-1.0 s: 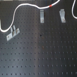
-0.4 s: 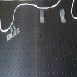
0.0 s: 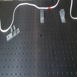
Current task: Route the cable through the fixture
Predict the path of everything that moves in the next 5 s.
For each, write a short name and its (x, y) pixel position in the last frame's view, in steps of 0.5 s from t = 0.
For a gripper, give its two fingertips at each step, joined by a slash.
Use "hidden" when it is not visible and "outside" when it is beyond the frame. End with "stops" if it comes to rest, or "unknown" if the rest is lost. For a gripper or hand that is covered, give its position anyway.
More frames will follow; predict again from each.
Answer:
robot gripper: outside outside outside outside outside (58, 3)/(58, 2) (57, 5)/(57, 3) (57, 7)/(57, 5) (58, 8)/(58, 6) (59, 10)/(59, 8) (62, 10)/(62, 9)

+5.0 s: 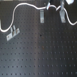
robot gripper: (62, 10)/(62, 9) (63, 13)/(63, 11) (62, 14)/(63, 12) (62, 14)/(62, 12) (63, 14)/(62, 12) (63, 13)/(62, 12) (63, 13)/(62, 12) (61, 14)/(61, 12) (59, 14)/(58, 13) (57, 14)/(57, 13) (56, 15)/(56, 13)

